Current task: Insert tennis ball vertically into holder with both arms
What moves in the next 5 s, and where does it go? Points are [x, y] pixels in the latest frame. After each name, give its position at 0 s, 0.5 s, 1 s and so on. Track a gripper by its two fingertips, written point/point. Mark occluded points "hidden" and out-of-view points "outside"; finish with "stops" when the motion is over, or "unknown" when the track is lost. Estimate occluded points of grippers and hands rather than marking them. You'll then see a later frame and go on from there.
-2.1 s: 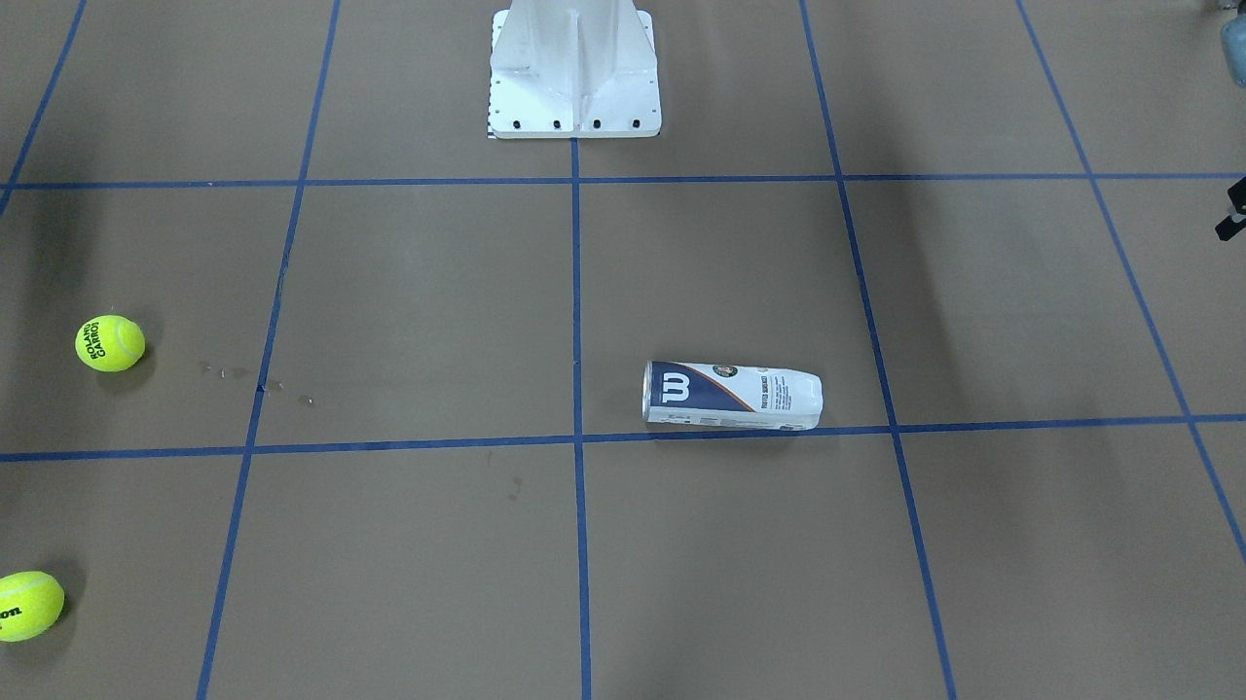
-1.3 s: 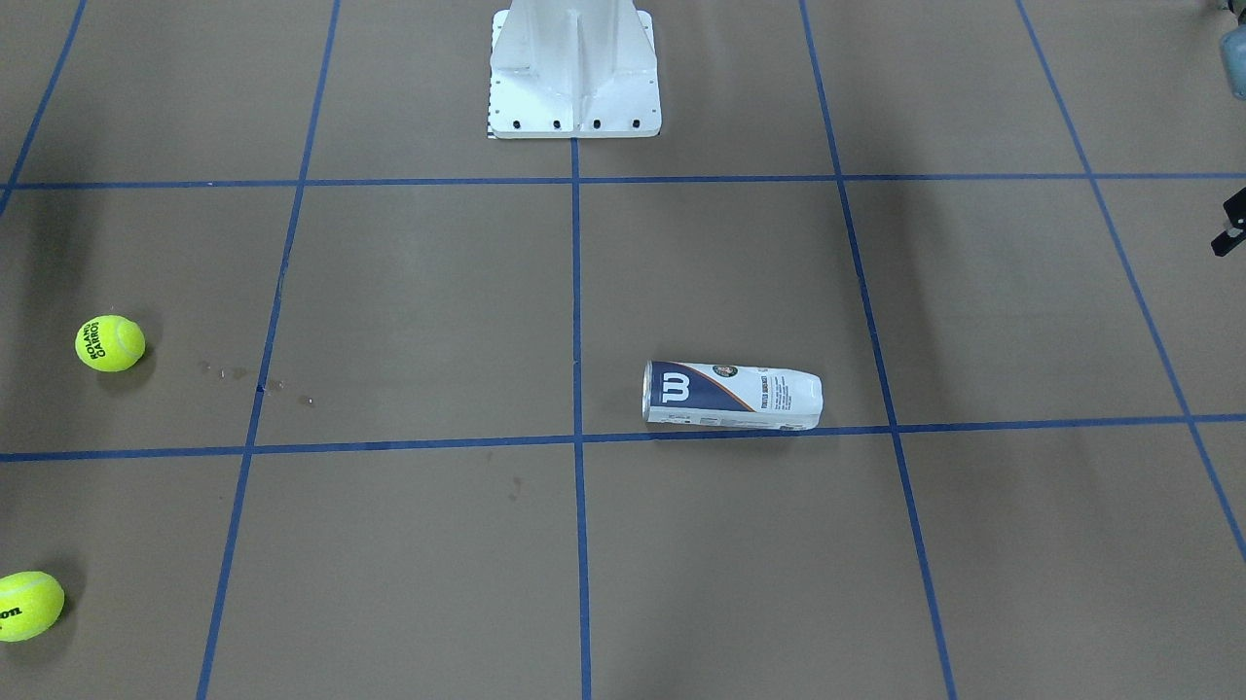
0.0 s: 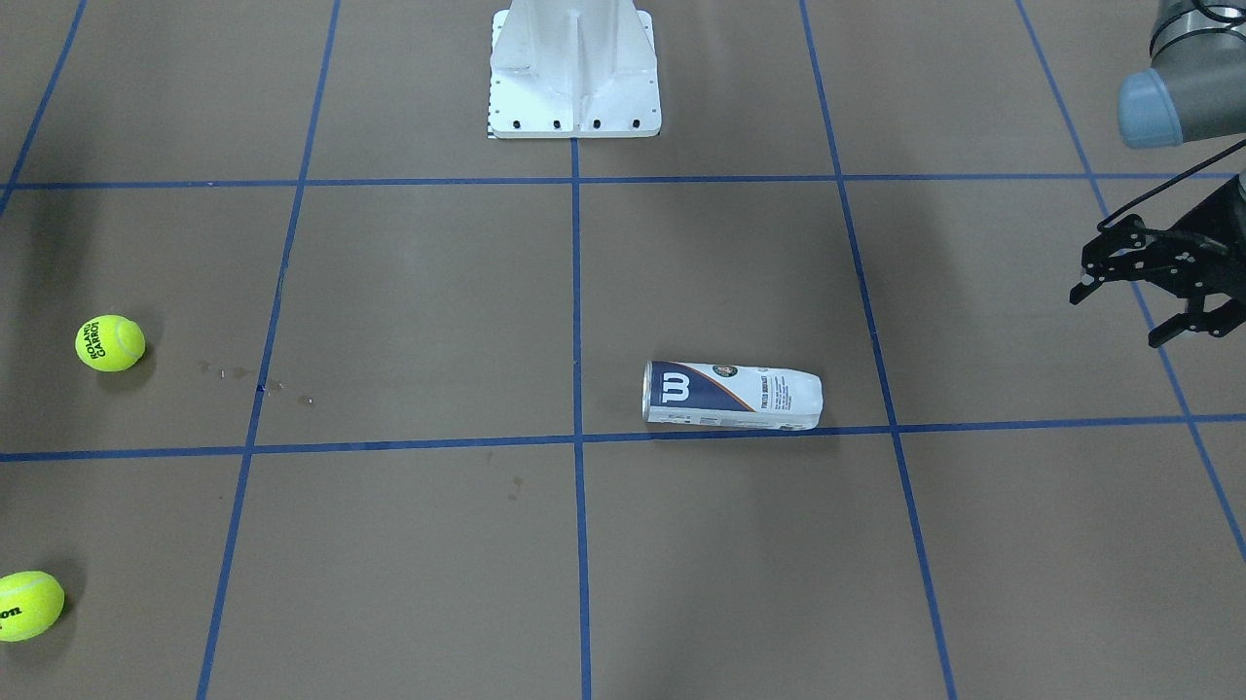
robot's left gripper: [1145, 342]/[1072, 302] [1048, 363]/[979, 310] [843, 366]/[795, 301] [731, 395]/[706, 326] [682, 414]/[670, 348] [656, 416]/[648, 352] [649, 418]/[643, 355] [651, 418]/[645, 356] [649, 418]/[644, 358] [652, 423]/[648, 364] [645, 419]/[641, 370]

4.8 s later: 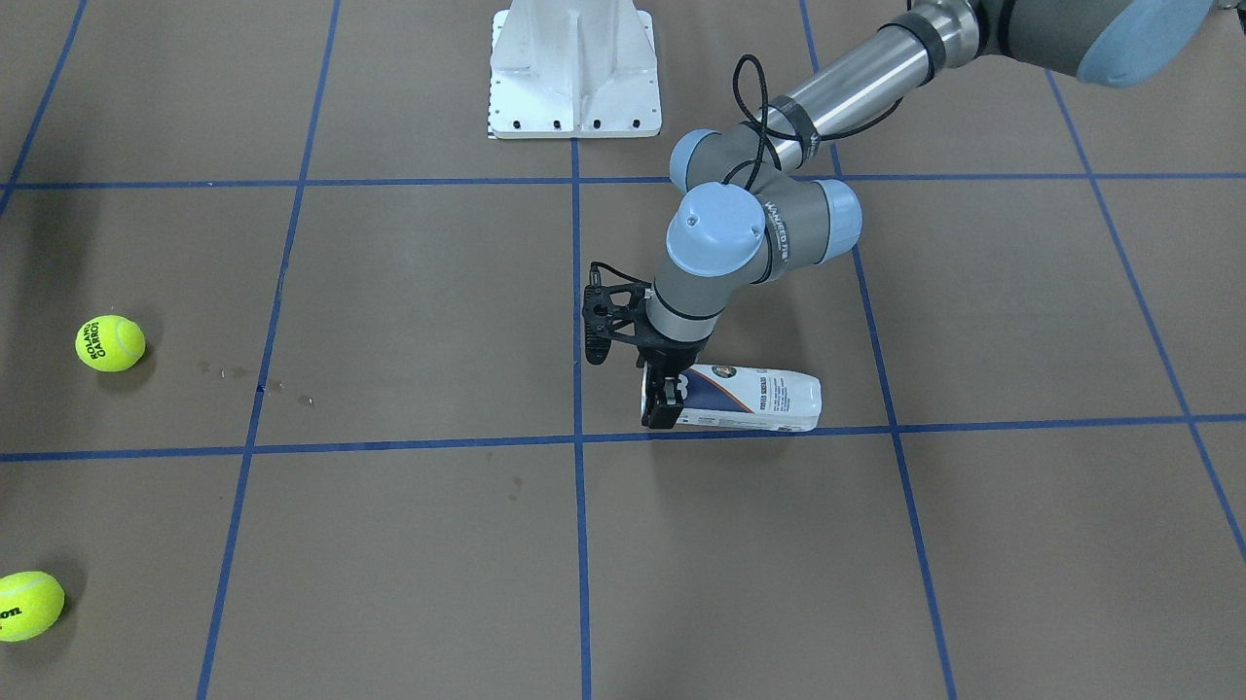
clear Wilson tennis ball can: [730, 397] [716, 393] [684, 379] [647, 358] [600, 321] [564, 287] [552, 278] [550, 282] [552, 283] [559, 280] [562, 275]
robot's left gripper: [650, 422]/[645, 368] [634, 415]/[631, 365] [592, 391]/[584, 339] [560, 363]/[538, 307] [556, 336]/[530, 273] [546, 299]/[523, 232] [532, 261]/[508, 193] [541, 284]/[515, 218] [551, 293]/[525, 229] [555, 288]/[531, 226] [560, 288]/[536, 227]

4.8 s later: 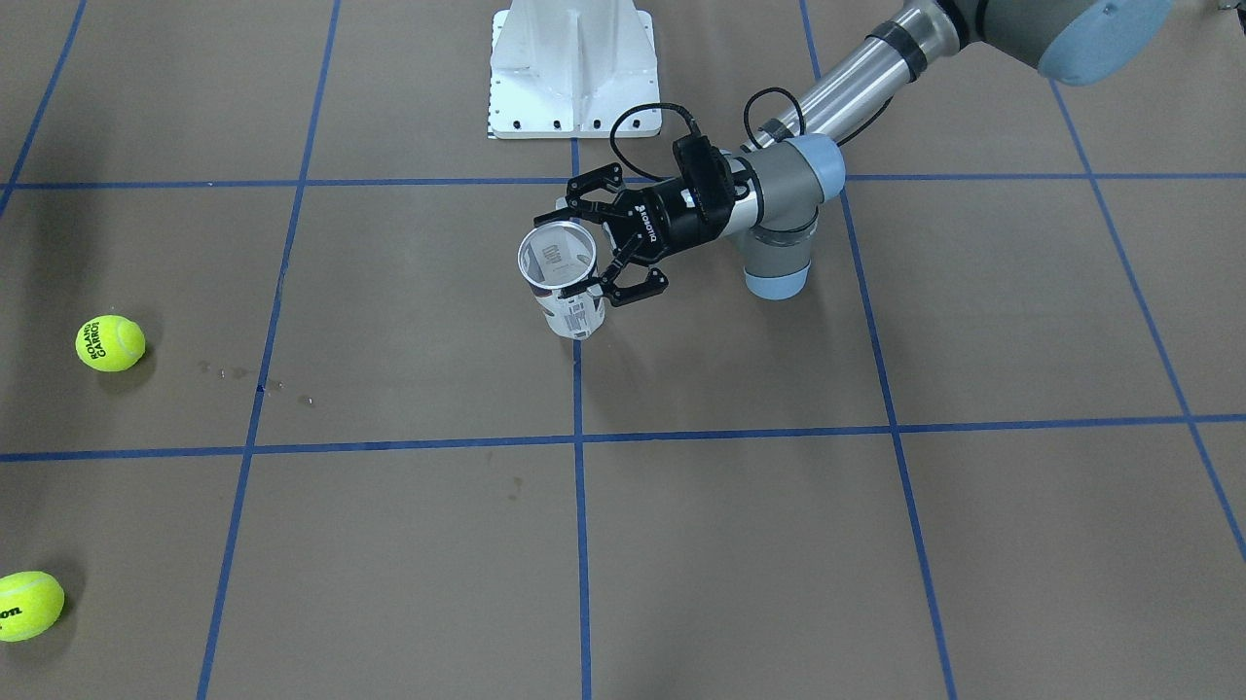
robot's left gripper: [560, 289]/[536, 228] [559, 286]/[535, 226] [562, 286]/[536, 218] [568, 286]/[540, 212] [582, 277]/[554, 203] [592, 274]/[564, 199] [590, 266]/[562, 191] [599, 266]/[571, 194] [600, 263]/[573, 191] [588, 249]/[563, 180] [582, 243]/[558, 174]

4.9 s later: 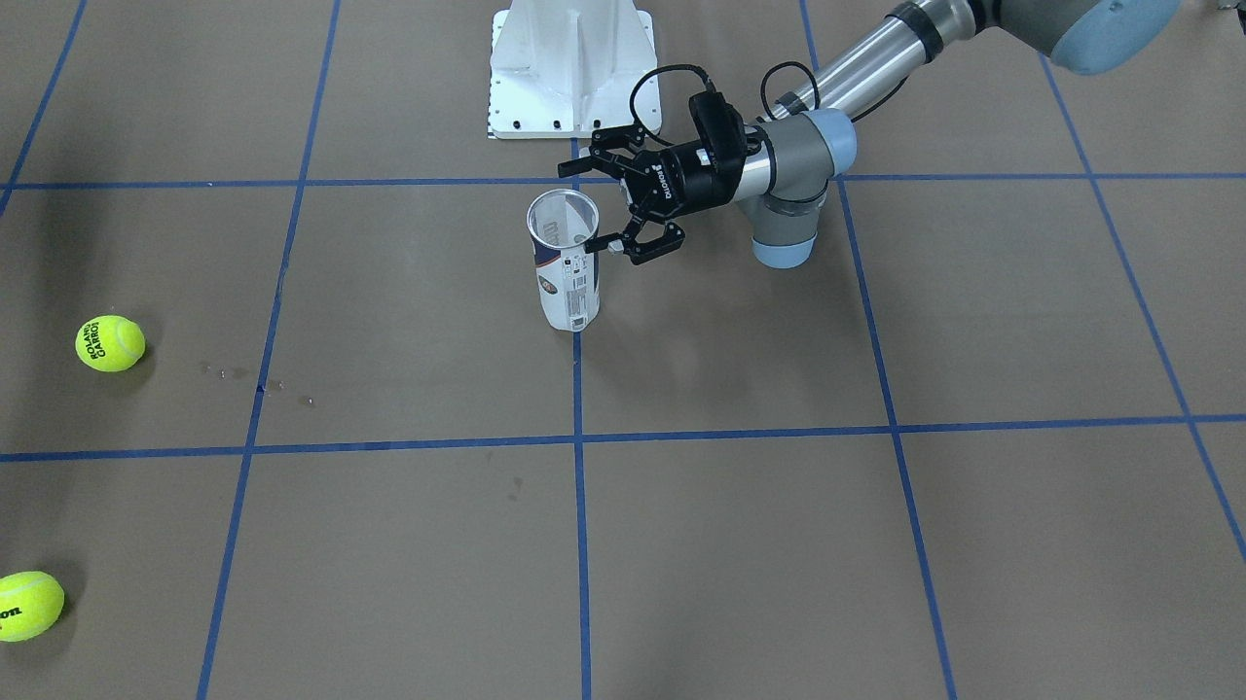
yellow Roland Garros tennis ball: [111, 344] [111, 344] [111, 344] [113, 345] [117, 346] [121, 348] [214, 310] [313, 270] [407, 234] [479, 221] [552, 209]
robot's right gripper: outside [12, 307]/outside [107, 322]/[32, 339] [143, 324]/[70, 342] [151, 329]/[88, 344] [158, 335]/[108, 349] [210, 314]/[152, 326] [336, 262]/[277, 269] [458, 217]/[400, 224] [554, 195]/[496, 201] [591, 196]/[534, 201]

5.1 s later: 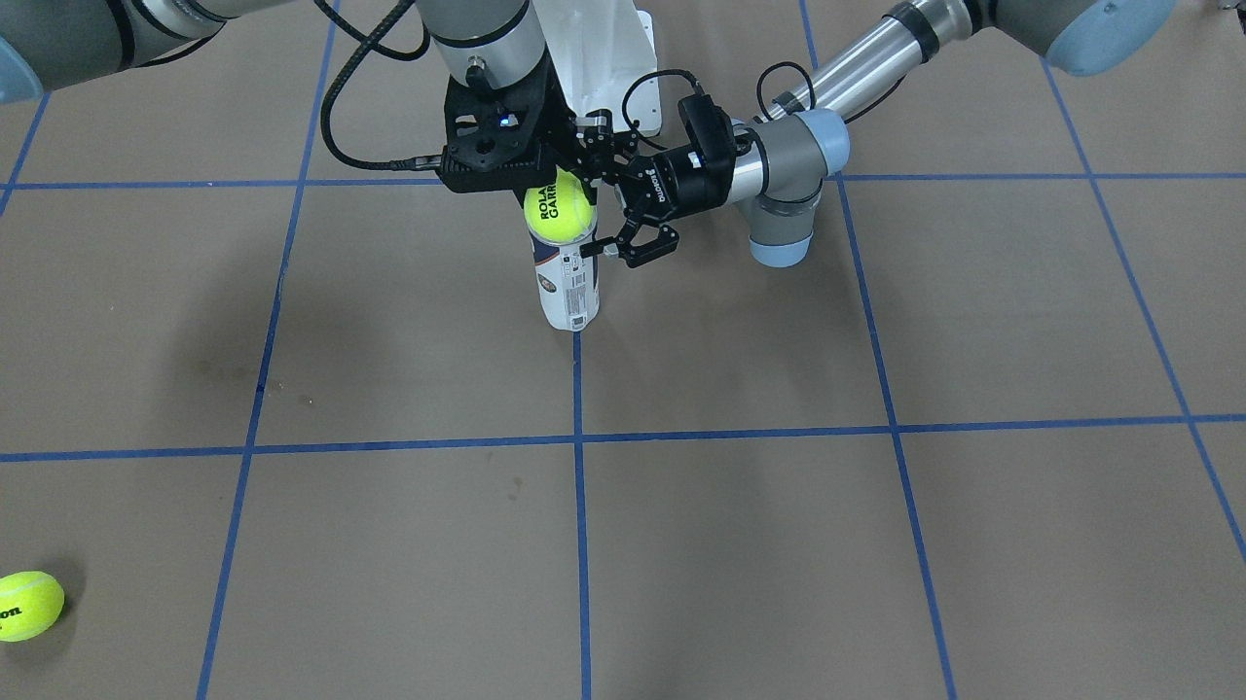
yellow Roland Garros tennis ball: [559, 208] [559, 205] [559, 201] [560, 210] [564, 267] [567, 296] stops
yellow Wilson tennis ball: [25, 605] [25, 605] [25, 605] [25, 605] [25, 605] [25, 605] [25, 605] [25, 605] [25, 605] [25, 605] [58, 578]
robot's right gripper: [592, 197]/[535, 201] [591, 199]/[534, 203] [593, 193]/[536, 198] [592, 189]/[534, 194] [594, 183]/[514, 190] [461, 240]/[378, 247] [221, 382]/[125, 391] [107, 533]/[11, 537] [68, 573]/outside [78, 583]/outside [76, 585]/[6, 589]

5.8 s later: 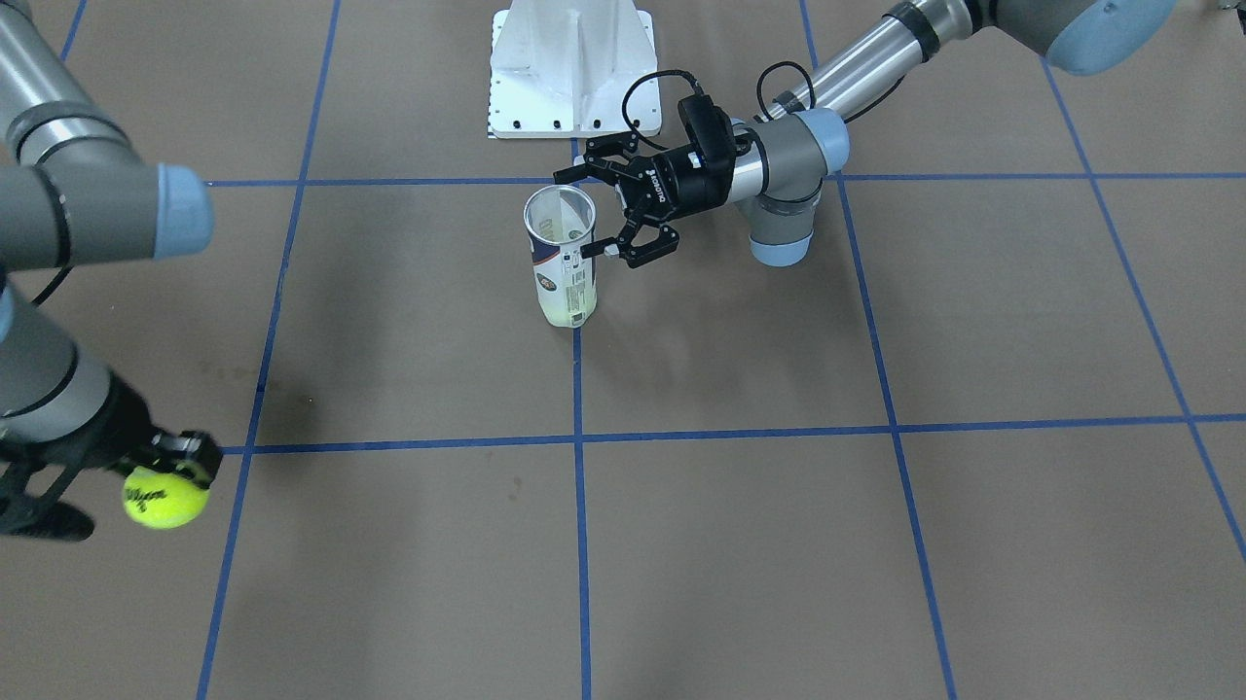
yellow Wilson tennis ball: [165, 492] [277, 390] [389, 288] [501, 186] [534, 182] [549, 213] [561, 252] stops
robot's left gripper: [579, 250]/[555, 183] [576, 250]/[552, 183] [576, 250]/[552, 184] [577, 250]/[553, 184] [579, 251]/[554, 185] [580, 252]/[555, 186] [579, 251]/[554, 185] [578, 251]/[553, 185] [596, 247]/[570, 181] [676, 262]/[642, 197] [760, 341]/[712, 275]
robot's right gripper: [233, 463]/[172, 456] [418, 296]/[365, 286] [502, 204]/[451, 200] [541, 166]/[489, 167] [566, 169]/[513, 169] [588, 178]/[535, 179] [595, 185]/[532, 184] [577, 186]/[499, 185] [410, 226]/[330, 224] [253, 285]/[168, 285] [114, 359]/[17, 366]

